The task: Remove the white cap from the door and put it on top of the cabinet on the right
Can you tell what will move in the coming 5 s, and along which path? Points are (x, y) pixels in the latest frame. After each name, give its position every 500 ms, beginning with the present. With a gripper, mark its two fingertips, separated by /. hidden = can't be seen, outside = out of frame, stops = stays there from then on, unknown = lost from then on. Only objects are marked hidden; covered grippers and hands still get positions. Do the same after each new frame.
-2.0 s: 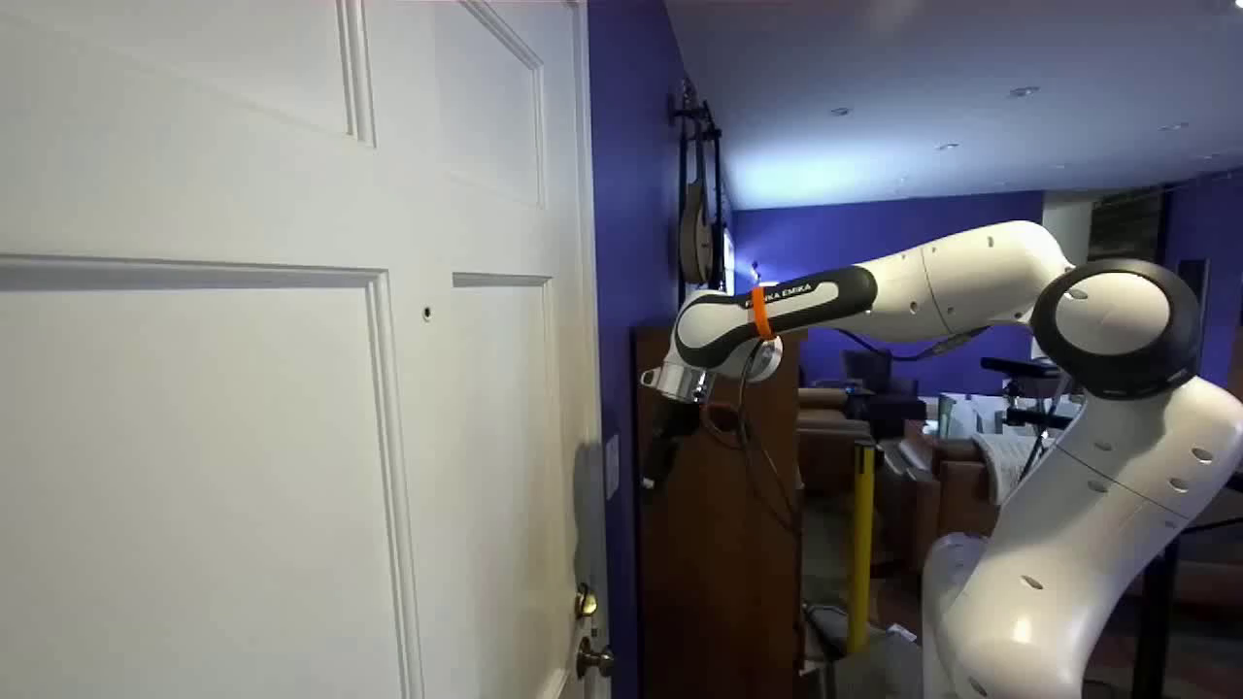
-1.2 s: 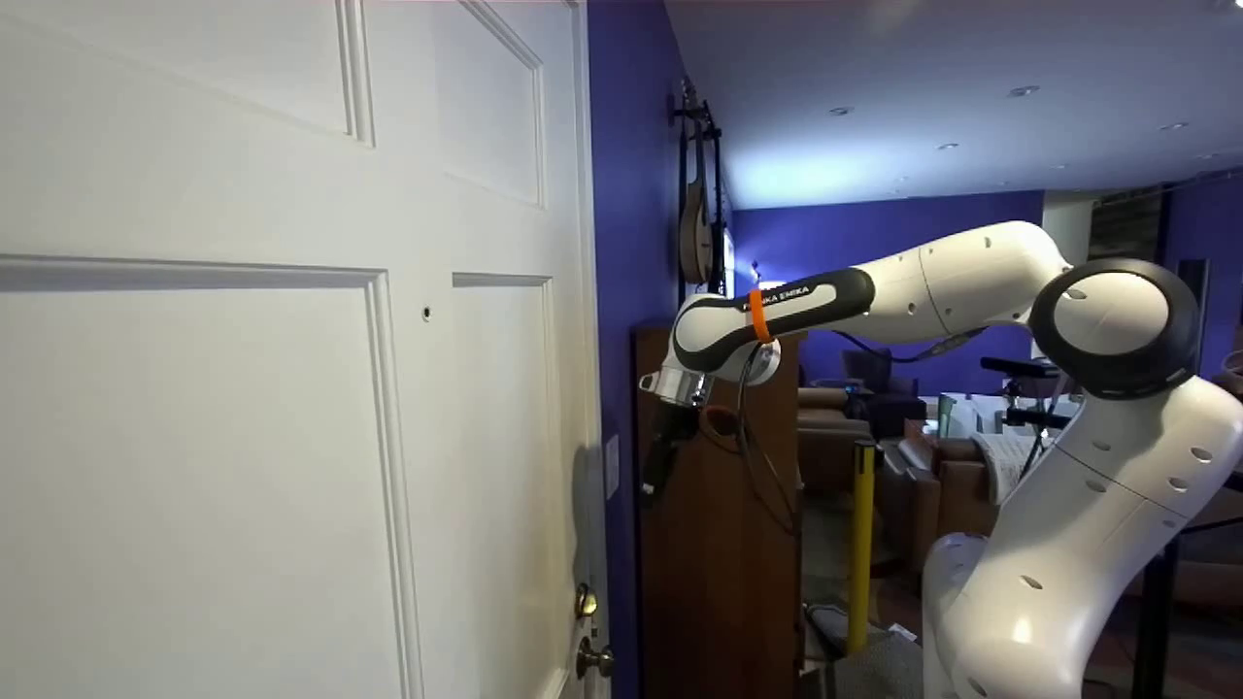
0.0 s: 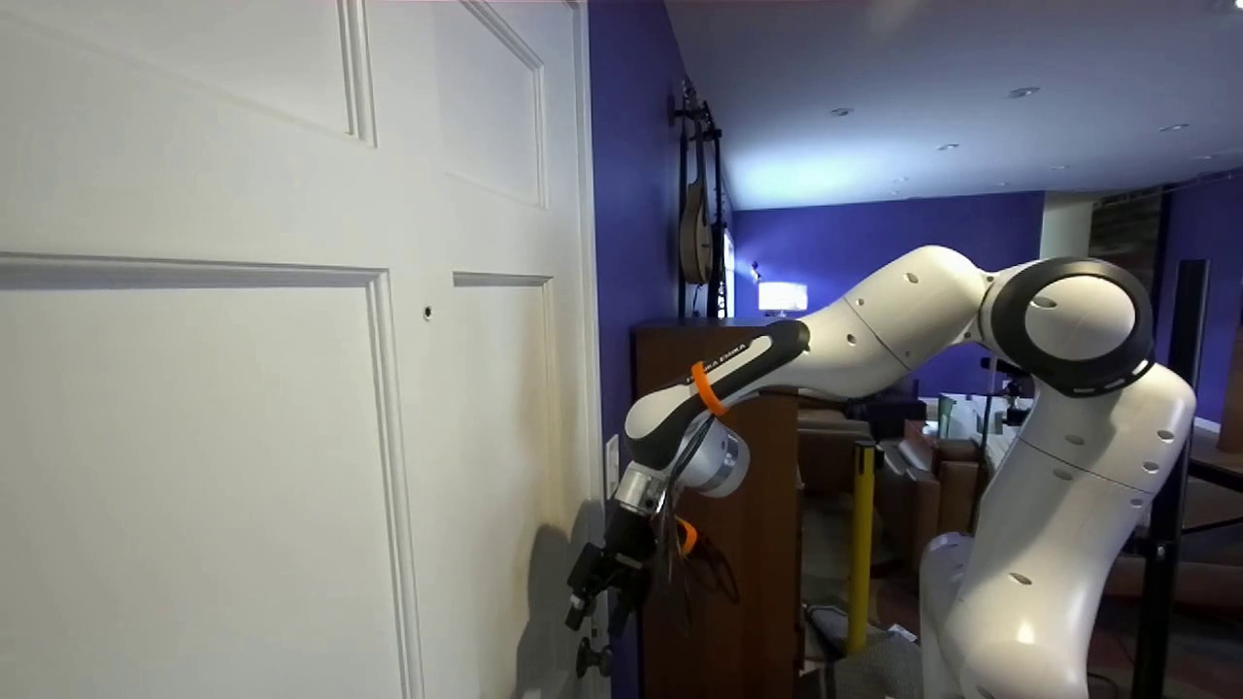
gripper: (611, 635)/(573, 628) (617, 684)/(572, 667) outside/(563, 684) outside/(546, 697) outside outside outside outside outside outside outside

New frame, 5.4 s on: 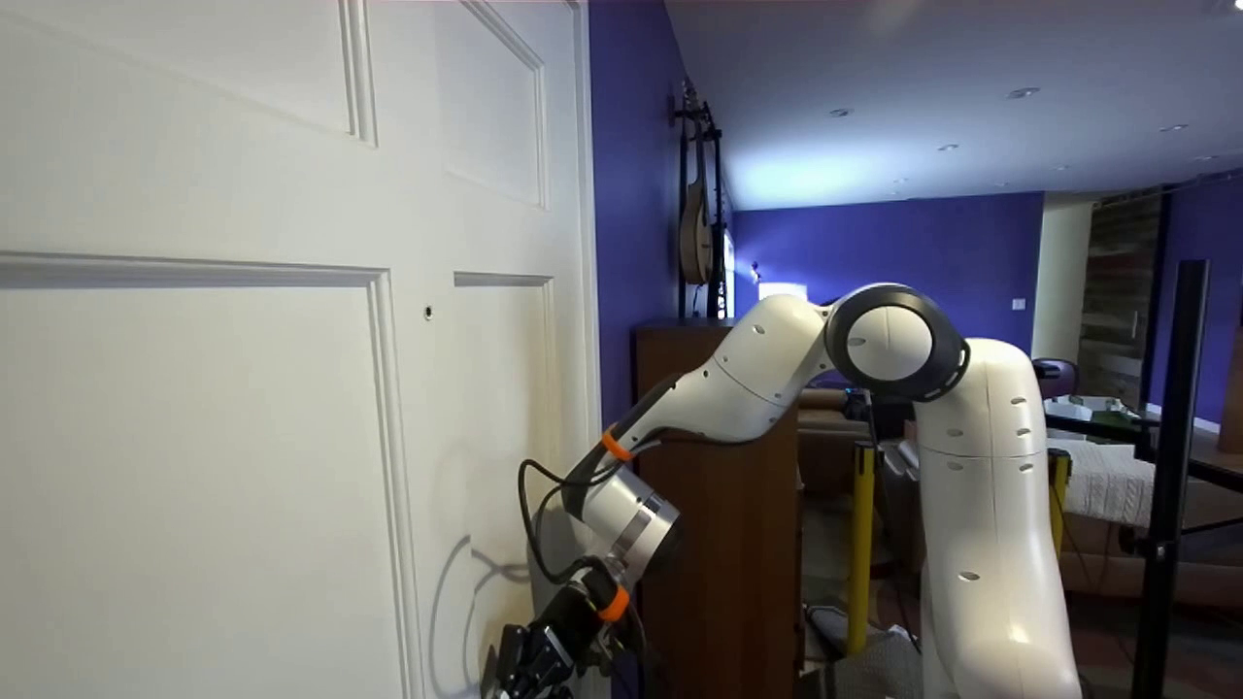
white cap: hidden hidden (501, 695) (503, 691) (516, 678) (544, 650) (574, 615) (584, 604) (594, 568) (630, 491) (664, 418)
gripper: outside outside (505, 694)/(503, 691) (507, 666)/(505, 663) (524, 642)/(523, 640) (555, 600)/(554, 598) (583, 560)/(582, 559) (593, 550)/(591, 549) (595, 533)/(594, 532) (635, 442)/(634, 441) (668, 361)/(667, 360)

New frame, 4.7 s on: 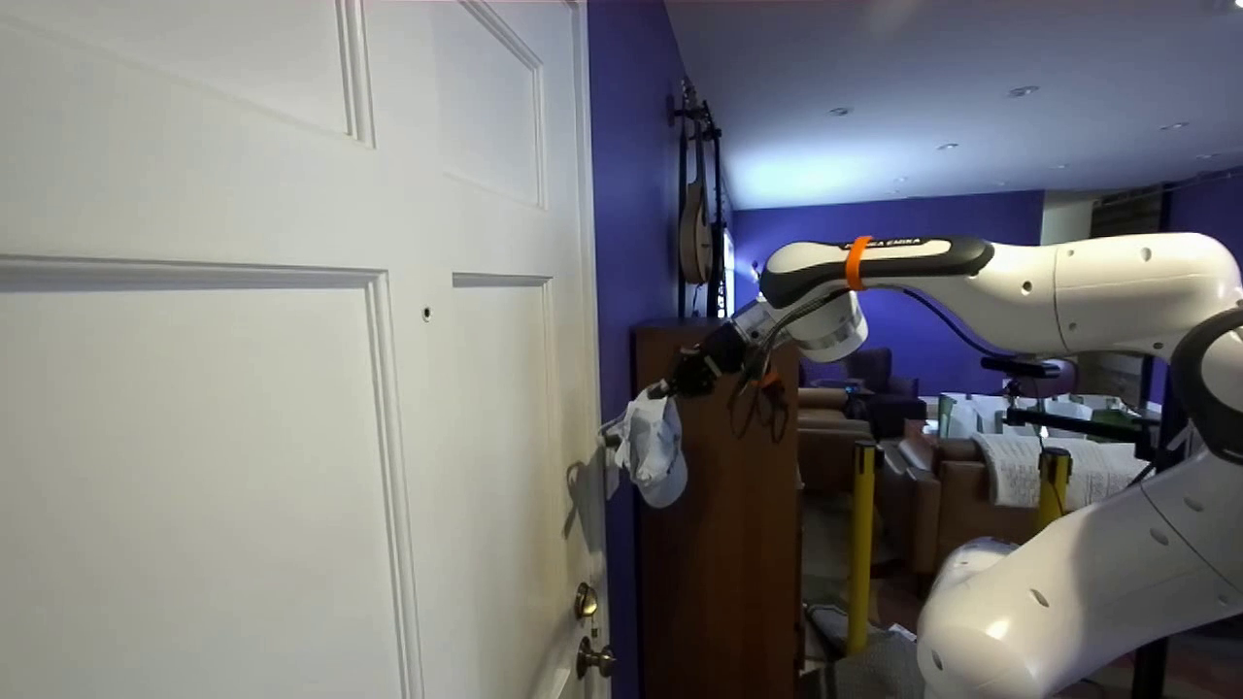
white cap: (653, 449) (671, 409) (686, 388) (697, 375) (715, 348) (742, 320) (756, 307) stops
gripper: (654, 400)/(653, 399) (679, 346)/(678, 345) (686, 343)/(685, 341) (694, 325)/(693, 324) (713, 297)/(712, 295) (739, 270)/(739, 268) (757, 250)/(756, 248) (755, 251)/(755, 249) (754, 271)/(753, 270) stops

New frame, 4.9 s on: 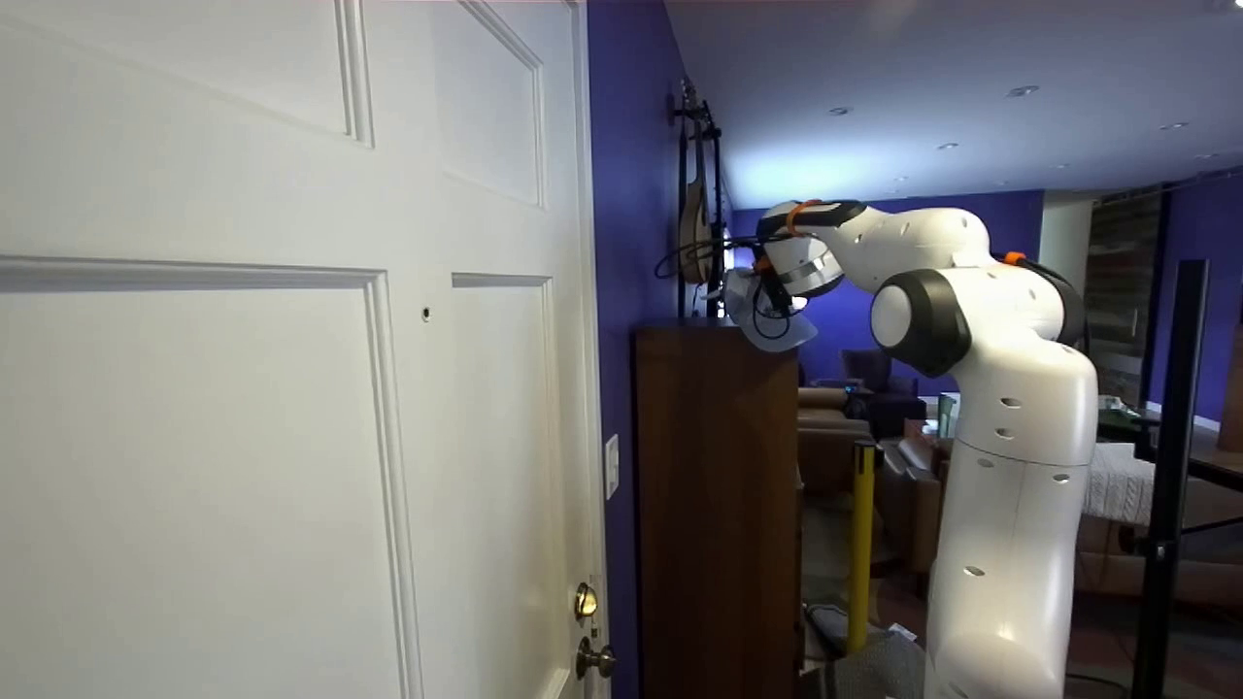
gripper: (754, 273)/(753, 272) (742, 274)/(741, 272) (748, 283)/(746, 280) (749, 288)/(742, 268) (760, 288)/(748, 259) (755, 284)/(740, 254) (764, 277)/(742, 251) (769, 283)/(739, 264) (767, 290)/(732, 276) (767, 291)/(727, 279) (761, 296)/(719, 285)

